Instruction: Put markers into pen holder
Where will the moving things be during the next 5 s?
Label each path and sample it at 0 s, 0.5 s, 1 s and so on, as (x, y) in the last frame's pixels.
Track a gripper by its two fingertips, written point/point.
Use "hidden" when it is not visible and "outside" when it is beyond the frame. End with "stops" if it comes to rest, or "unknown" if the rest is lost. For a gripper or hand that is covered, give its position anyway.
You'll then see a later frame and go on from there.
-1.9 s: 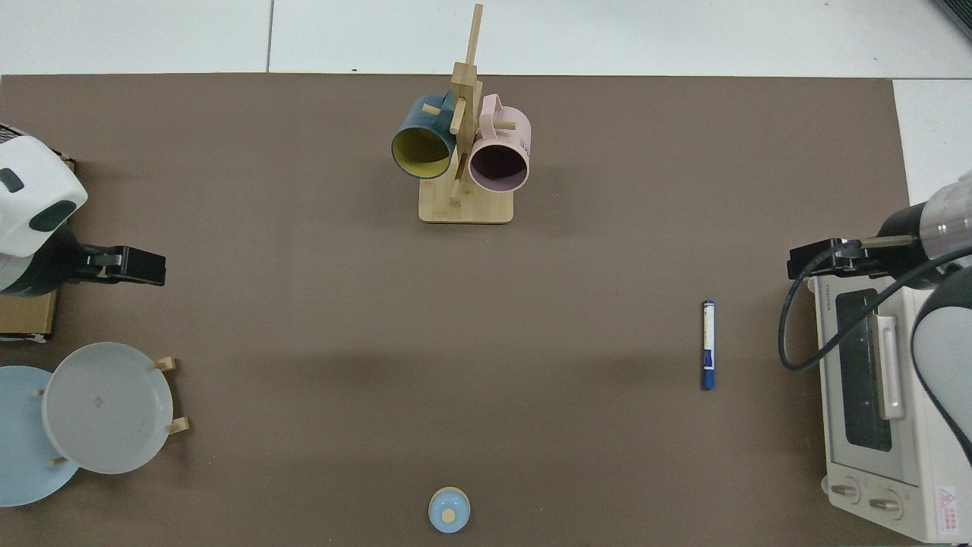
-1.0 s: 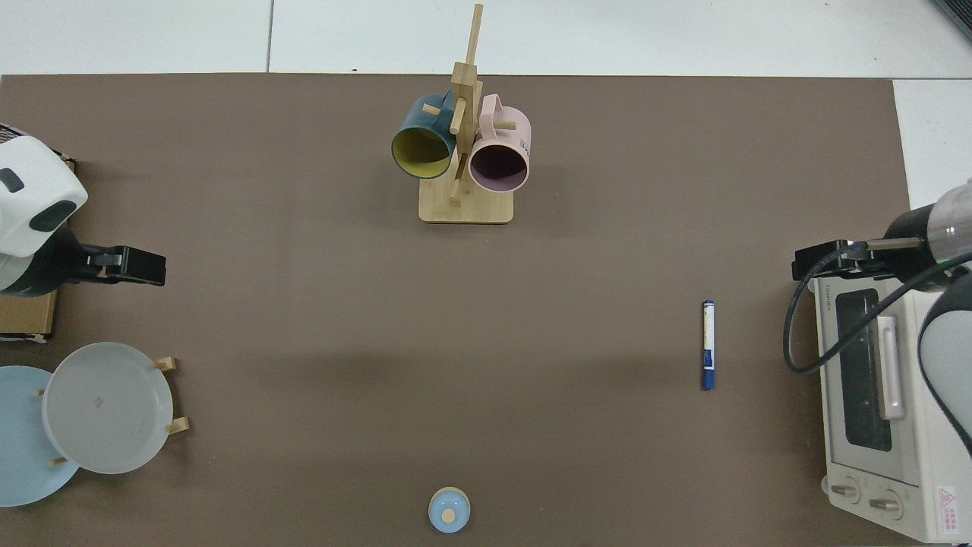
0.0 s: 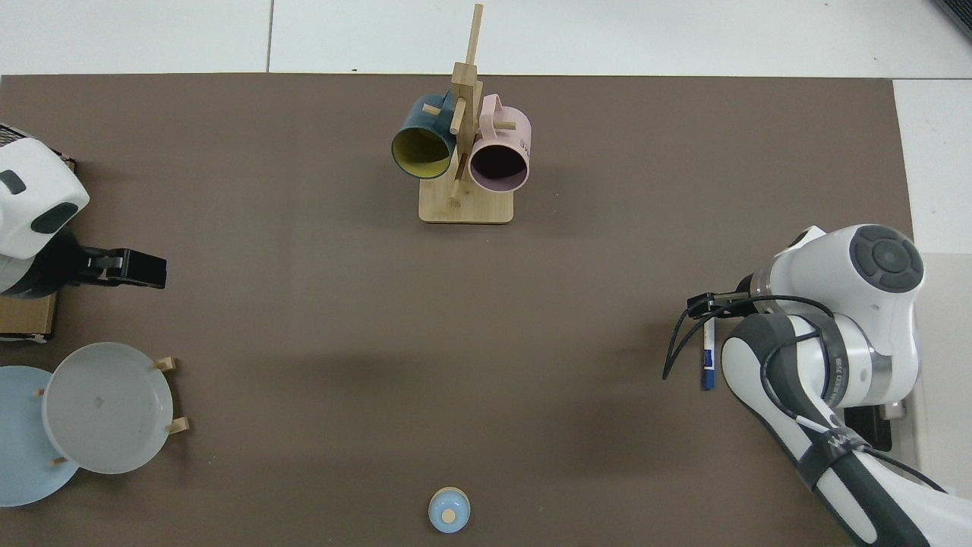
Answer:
blue and white marker: (708, 345) (708, 345) (708, 345) (713, 342) (680, 327) (633, 311) (563, 303) (497, 290) (439, 285) (398, 292) (386, 296)
robot's left gripper: (160, 280)/(80, 278) (145, 317)/(67, 311) (131, 333)/(53, 327) (124, 340)/(47, 330) (131, 339)/(55, 325) (148, 348)/(93, 306) (193, 349)/(160, 288) (251, 361)/(232, 289) (303, 351)/(291, 276) (340, 350)/(327, 275) (370, 351)/(355, 276)
robot's right gripper: (750, 313)/(696, 314) (742, 325)/(692, 324) (732, 327)/(697, 326) (718, 328)/(708, 327) (698, 306)/(689, 303) (649, 289)/(640, 282) (586, 292)/(580, 282) (503, 294)/(499, 282) (458, 293)/(456, 281) (417, 303)/(416, 290) (415, 303)/(415, 290)

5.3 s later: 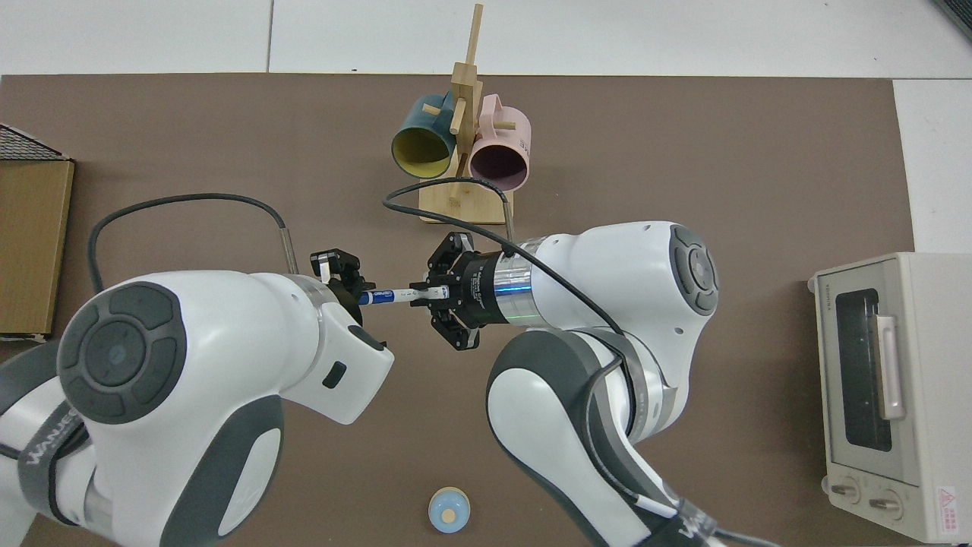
blue and white marker: (386, 296) (380, 305) (374, 321) (246, 303) (89, 323) hidden hidden hidden hidden hidden hidden
robot's left gripper: (379, 345)/(368, 287) (372, 313)/(369, 298) (349, 333)/(347, 318) (208, 315)/(204, 300) (52, 336)/(48, 321) outside outside outside outside outside outside
robot's right gripper: (415, 303)/(415, 290) (414, 310)/(413, 296) (434, 332)/(426, 271) (538, 344)/(499, 288) (696, 303)/(635, 271) (805, 262)/(734, 258) (800, 259)/(731, 254) (802, 270)/(733, 264) (808, 274)/(738, 269) (820, 273)/(749, 269) (840, 271)/(767, 265)

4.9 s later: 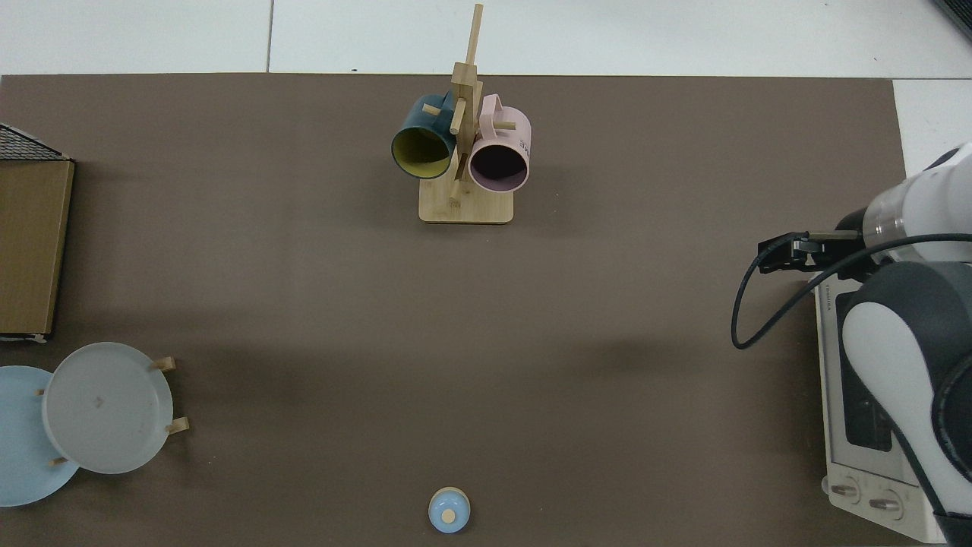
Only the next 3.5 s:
robot's left gripper: outside outside (148, 309)/(99, 259) (189, 317)/(119, 296) (207, 341)/(134, 333) (181, 309)/(102, 301) (128, 274)/(48, 278) (135, 279)/(57, 277)
robot's right gripper: (837, 272)/(764, 266) (857, 274)/(783, 267) (864, 296)/(789, 288) (865, 294)/(790, 286) (847, 291)/(774, 283) (853, 291)/(779, 282) stops

